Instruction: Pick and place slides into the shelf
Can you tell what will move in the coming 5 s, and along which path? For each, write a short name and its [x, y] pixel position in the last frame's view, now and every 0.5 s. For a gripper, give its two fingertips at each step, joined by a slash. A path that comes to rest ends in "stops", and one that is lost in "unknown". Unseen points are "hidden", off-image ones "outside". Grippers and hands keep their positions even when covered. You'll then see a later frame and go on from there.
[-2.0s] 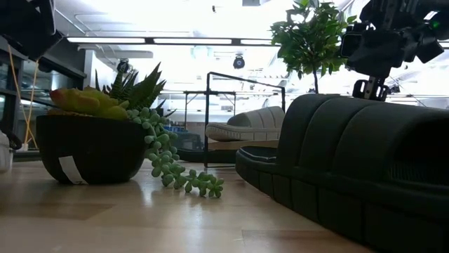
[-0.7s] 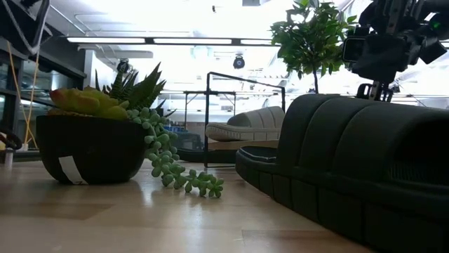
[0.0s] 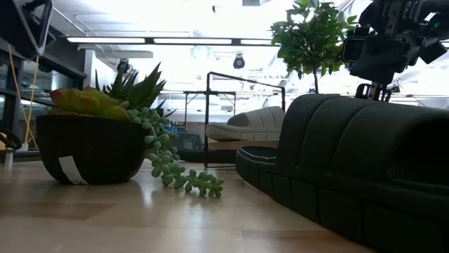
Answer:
robot's right gripper: [352, 72]/[352, 72] [354, 74]/[354, 75] [356, 76]/[355, 77] [354, 78]/[354, 79] [353, 79]/[353, 79] [353, 79]/[353, 79] [353, 79]/[353, 79] [353, 79]/[353, 79] [353, 77]/[353, 77] [336, 5]/[336, 5] outside

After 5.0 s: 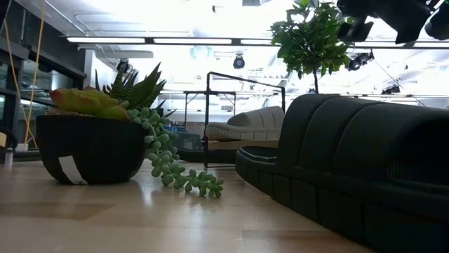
light grey slide sandal: hidden [244, 3] [246, 8] [254, 8] [264, 12] [268, 12] [267, 10] [269, 11] [286, 4] [317, 5] [322, 8]
robot's right gripper: outside outside/[309, 0] outside/[299, 18] outside/[284, 7] outside/[283, 19] outside/[284, 20] [283, 7]/[283, 13] [284, 16]/[284, 21] [298, 1]/[297, 7] outside outside

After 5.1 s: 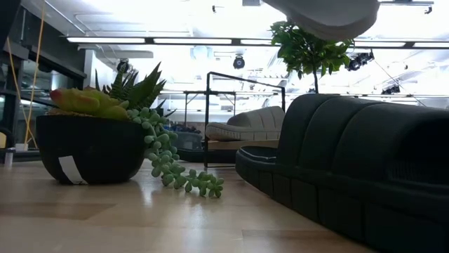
light grey slide sandal: [321, 8] [320, 12] [313, 15] [310, 15] [312, 13] [318, 10] [323, 9] [327, 8] [326, 7] [324, 5] [329, 5]
robot's right gripper: outside outside outside outside outside outside/[309, 11] outside/[341, 2] outside outside outside outside

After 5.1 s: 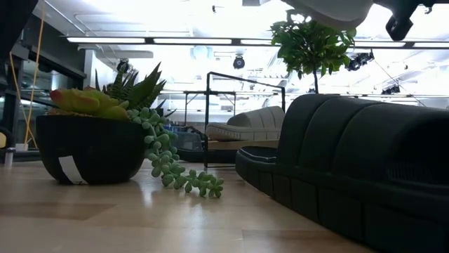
light grey slide sandal: [330, 5] [327, 5] [339, 2] [346, 0] [350, 0] hidden hidden [394, 0] [389, 0] [375, 22] [359, 46]
robot's right gripper: outside outside/[360, 9] outside/[358, 14] outside/[353, 7] outside outside outside outside outside/[427, 5] outside [433, 52]/[432, 57]

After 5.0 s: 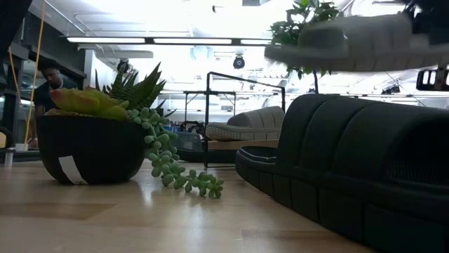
light grey slide sandal: [359, 46] [341, 77] [328, 111] [320, 115] [317, 112] [315, 112] [312, 113] [311, 119] [307, 124] stops
robot's right gripper: [433, 52]/[432, 57] [400, 76]/[400, 81] [383, 103]/[384, 106] [374, 108]/[375, 112] [373, 102]/[373, 106] [367, 109]/[368, 113] [361, 107]/[362, 115] [355, 118]/[358, 129] [331, 105]/[335, 114] [374, 90]/[375, 102] [370, 100]/[370, 105]

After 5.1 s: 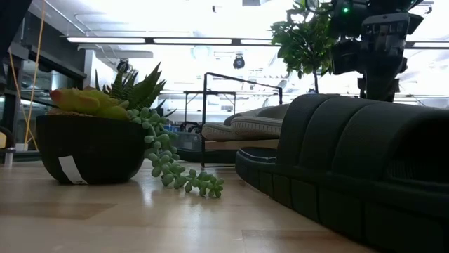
robot's left gripper: outside outside outside outside outside outside [211, 14]/[211, 14] [214, 58]/[214, 58] [215, 84]/[215, 84] [214, 98]/[214, 98] [210, 110]/[218, 100]
robot's right gripper: [370, 104]/[370, 107] [375, 116]/[375, 116] [367, 128]/[367, 128] [352, 125]/[352, 125] [340, 92]/[340, 92] [363, 2]/[363, 2] [360, 8]/[360, 8] [366, 23]/[366, 23] [368, 24]/[368, 24] [364, 27]/[364, 27] [364, 27]/[364, 27]

